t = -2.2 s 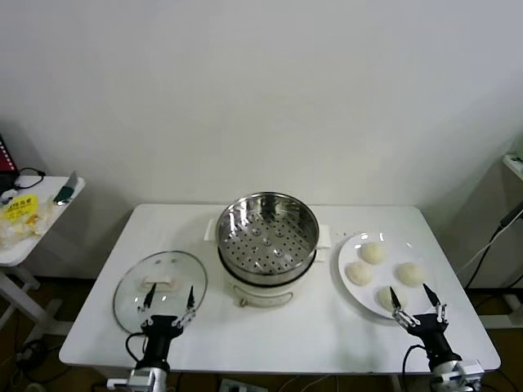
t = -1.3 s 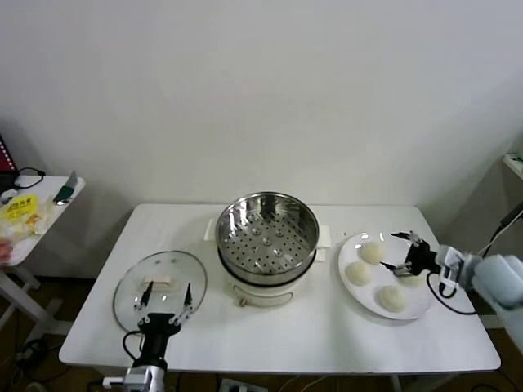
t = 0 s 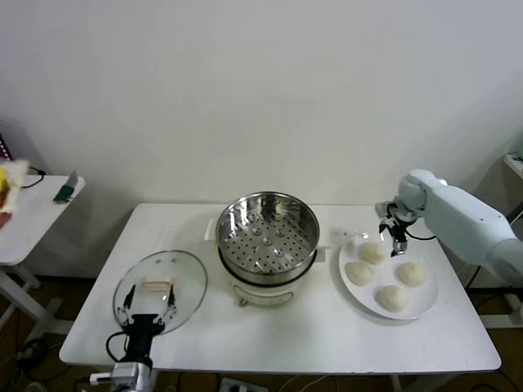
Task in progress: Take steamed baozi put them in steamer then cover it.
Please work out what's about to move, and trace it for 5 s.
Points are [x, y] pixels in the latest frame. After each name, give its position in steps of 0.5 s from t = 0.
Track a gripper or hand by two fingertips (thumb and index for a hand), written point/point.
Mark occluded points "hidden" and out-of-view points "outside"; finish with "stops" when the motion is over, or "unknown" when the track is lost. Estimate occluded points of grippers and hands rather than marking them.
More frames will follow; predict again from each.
white baozi: [373, 252] [372, 253] [371, 253] [364, 236] [347, 199] [300, 185] [268, 204] [266, 219] stops
robot's left gripper: [134, 286]/[170, 286] [129, 292]/[165, 292] [130, 293]/[166, 292] [128, 295]/[165, 294] [128, 297]/[165, 297] [128, 302]/[165, 302] [122, 301]/[159, 301] [116, 305]/[155, 304] [118, 308]/[156, 307] [126, 302]/[163, 302] [120, 303]/[158, 303]
robot's right gripper: [378, 235]/[388, 259] [370, 240]/[380, 263] [367, 243]/[376, 263] [368, 232]/[378, 250] [334, 187]/[352, 203] [276, 185]/[299, 194] [254, 209]/[277, 212] [254, 222]/[278, 223] [252, 214]/[280, 217] [295, 186]/[319, 206] [353, 217]/[363, 244]

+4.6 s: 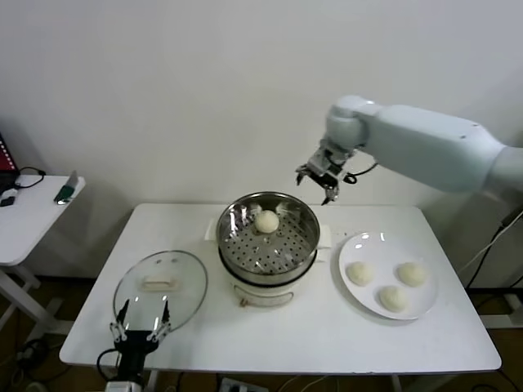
white baozi: [360, 273] [360, 273] [360, 273] [360, 272] [360, 271] [360, 260] [328, 211] [286, 189] [252, 216] [247, 240] [245, 242]
robot's left gripper: [127, 301]/[165, 302] [120, 303]/[158, 303] [124, 303]/[162, 303] [125, 304]/[162, 305] [124, 306]/[162, 306] [123, 307]/[161, 308] [131, 311]/[169, 312] [135, 311]/[173, 313] [132, 311]/[171, 312] stops
robot's right gripper: [310, 186]/[330, 210] [357, 226]/[366, 253] [364, 252]/[370, 278] [358, 263]/[364, 288] [357, 262]/[362, 285] [358, 251]/[361, 271] [335, 187]/[337, 208] [274, 176]/[274, 197] [252, 215]/[254, 236] [246, 232]/[248, 255] [253, 219]/[257, 245]

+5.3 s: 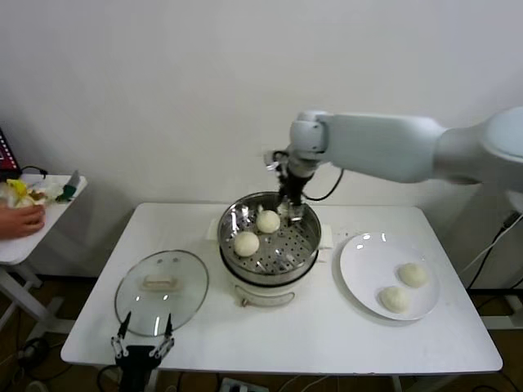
white baozi: [393, 298] [393, 298] [393, 298] [392, 298] [390, 296] [386, 283] [363, 218] [311, 212] [277, 246] [270, 259] [270, 259]
human hand: [16, 204]/[44, 208] [2, 225]/[11, 230] outside outside outside outside outside outside outside outside outside
robot's left gripper: [130, 313]/[168, 314] [128, 315]/[166, 316] [125, 320]/[164, 321] [124, 324]/[163, 325] [122, 326]/[161, 326] [122, 327]/[161, 327] [126, 325]/[165, 325] [140, 319]/[177, 323] [143, 316]/[180, 321] [142, 317]/[179, 322] [139, 320]/[176, 325]
robot's right gripper: [289, 199]/[297, 226] [365, 225]/[375, 254] [391, 272]/[402, 301] [390, 282]/[401, 311] [387, 286]/[397, 310] [382, 273]/[393, 294] [348, 206]/[368, 223] [291, 212]/[316, 219] [261, 253]/[286, 252] [253, 261]/[285, 259] [270, 225]/[302, 232]

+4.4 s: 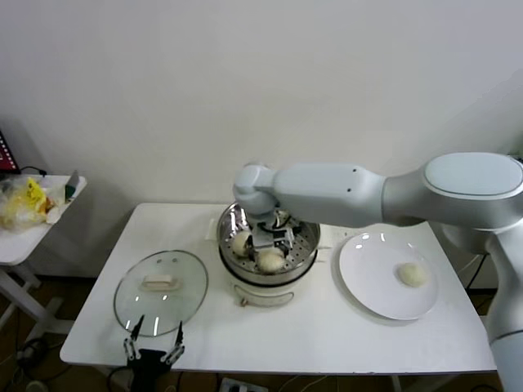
white baozi: [411, 274] [411, 274] [411, 274] [411, 274] [411, 274] [410, 274] [410, 272] [395, 239] [339, 193] [291, 208] [291, 230]
robot's left gripper: [143, 317]/[180, 322] [140, 320]/[177, 324] [136, 321]/[173, 325] [131, 325]/[169, 329] [129, 330]/[167, 334] [130, 332]/[168, 336] [128, 330]/[166, 334] [128, 330]/[167, 333] [136, 326]/[174, 329] [134, 324]/[174, 328] [134, 321]/[174, 324]
robot's right gripper: [254, 262]/[285, 259] [261, 236]/[293, 238] [328, 206]/[349, 230] [388, 239]/[401, 266] [411, 257]/[421, 284] [408, 261]/[417, 287] [408, 263]/[416, 285] [391, 230]/[396, 251] [335, 185]/[338, 206] [292, 201]/[295, 222] [289, 224]/[292, 245]

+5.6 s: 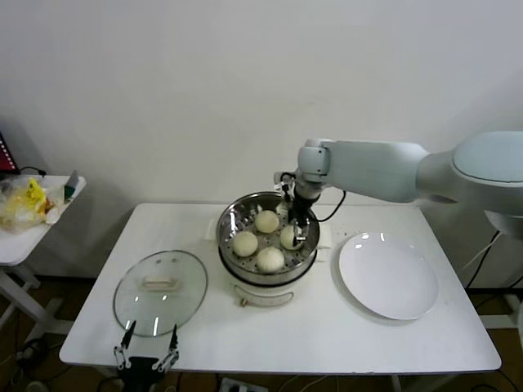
glass lid with white handle: [160, 292] [160, 292] [160, 292] [160, 292] [160, 292] [160, 292] [160, 292] [160, 292] [158, 291] [155, 289] [142, 280]
robot's left gripper: [134, 322]/[174, 325] [131, 320]/[171, 323] [125, 314]/[166, 316] [118, 294]/[159, 302] [137, 273]/[164, 290] [151, 273]/[162, 295] [154, 269]/[159, 290] [153, 259]/[158, 278] [154, 256]/[159, 271] [157, 262]/[158, 266] [142, 255]/[143, 257]
robot's right gripper: [289, 221]/[292, 246] [291, 196]/[293, 223] [297, 161]/[287, 187] [335, 172]/[312, 189] [398, 182]/[369, 187] [451, 223]/[417, 223] [467, 238]/[431, 238] [468, 242]/[431, 241] [464, 245]/[427, 246] stops

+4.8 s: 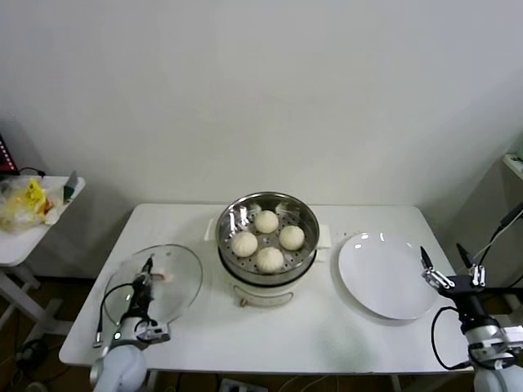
glass lid with white handle: [154, 287] [124, 269] [150, 237] [209, 228] [262, 223] [274, 227] [270, 230] stops
robot's left gripper: [152, 260]/[152, 262] [121, 242]/[122, 244] [141, 206]/[142, 208] [206, 189]/[206, 192] [256, 193]/[257, 195] [271, 197]/[271, 199] [268, 200]/[268, 202] [263, 203]/[263, 205] [262, 203]/[262, 208] [256, 194]/[259, 214] [229, 203]/[242, 229]
robot's right gripper: [462, 246]/[424, 247] [459, 241]/[422, 243] [450, 236]/[415, 239] [450, 236]/[415, 239] [463, 244]/[427, 245] [469, 246]/[431, 247] [469, 246]/[432, 247] [469, 246]/[431, 247] [469, 246]/[431, 247] [464, 248]/[428, 249] [458, 249]/[422, 250]

